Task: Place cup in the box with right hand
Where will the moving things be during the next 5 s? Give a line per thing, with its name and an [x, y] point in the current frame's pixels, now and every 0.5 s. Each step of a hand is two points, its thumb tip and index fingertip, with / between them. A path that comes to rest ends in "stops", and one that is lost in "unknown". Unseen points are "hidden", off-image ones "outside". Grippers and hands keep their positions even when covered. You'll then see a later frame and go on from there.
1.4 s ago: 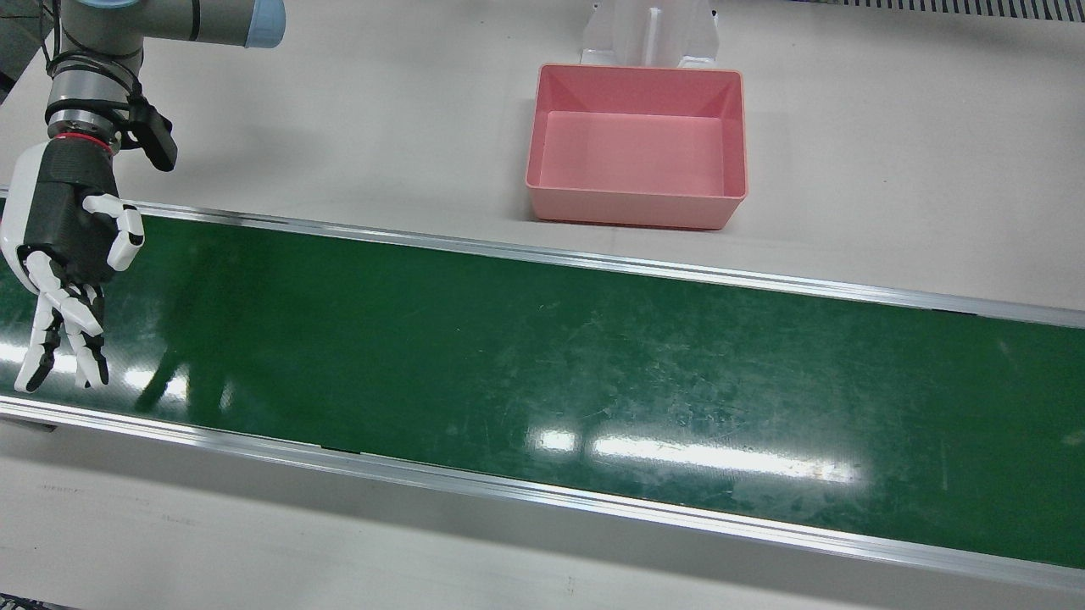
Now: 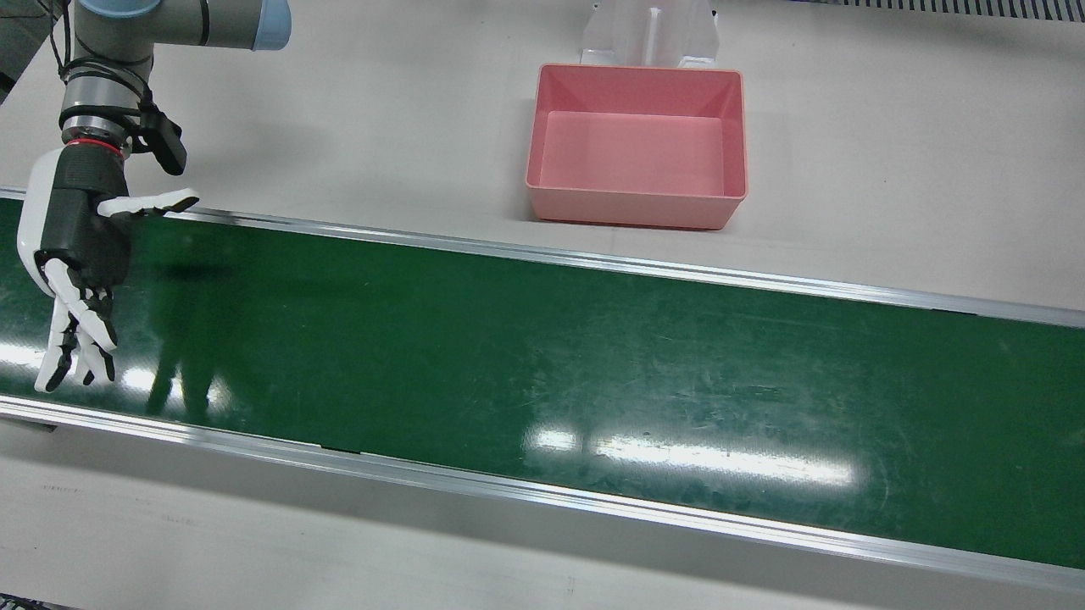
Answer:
light blue plastic cup: hidden hidden hidden [1016, 400] [936, 389] [855, 378] [774, 367] [689, 355] [606, 344] [526, 333] [446, 323]
white and black five-fingered robot hand: [195, 198]/[112, 347] [253, 219]/[167, 364] [311, 240]/[223, 381] [357, 256]/[268, 393] [368, 257]/[282, 392] [380, 258]/[296, 392] [390, 259]/[309, 392] [395, 256]/[315, 393] [399, 255]/[321, 392] [401, 258]/[326, 390] [403, 260]/[331, 388]

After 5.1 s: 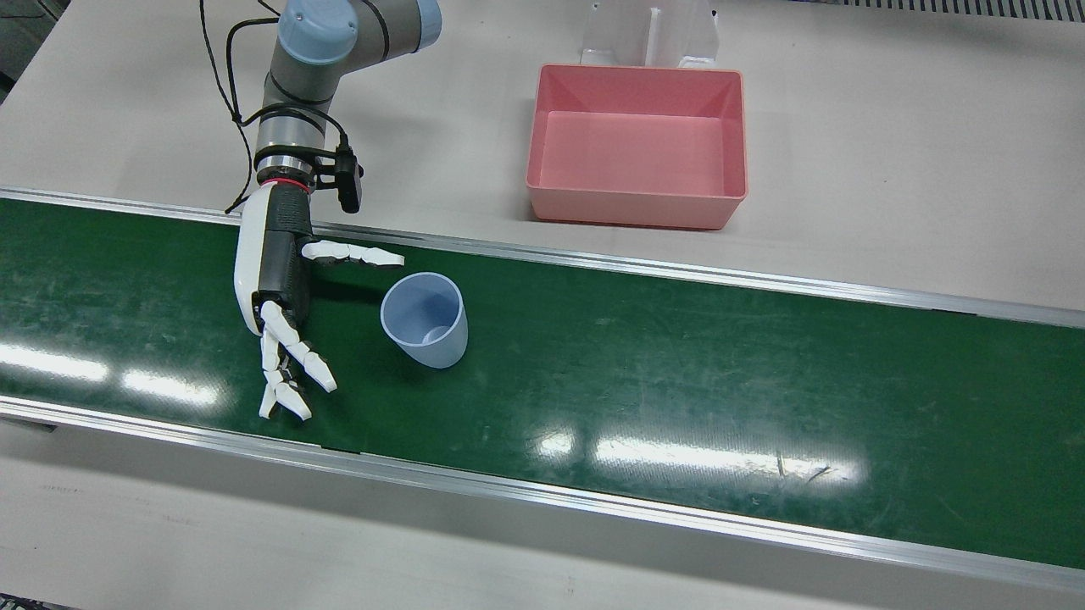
light blue plastic cup: [426, 320] [369, 308] [312, 295] [298, 254] [444, 127] [566, 36] [621, 49] [621, 79] [604, 115] [587, 150] [579, 158]
white and black five-fingered robot hand: [404, 261]/[332, 388] [382, 268]/[329, 374] [361, 274]/[325, 361] [337, 225]/[314, 317] [472, 99]/[474, 157] [588, 6]/[609, 47] [649, 17]/[667, 88] [663, 16]/[687, 103] [662, 10]/[695, 108] [660, 5]/[703, 114] [595, 31]/[619, 146]

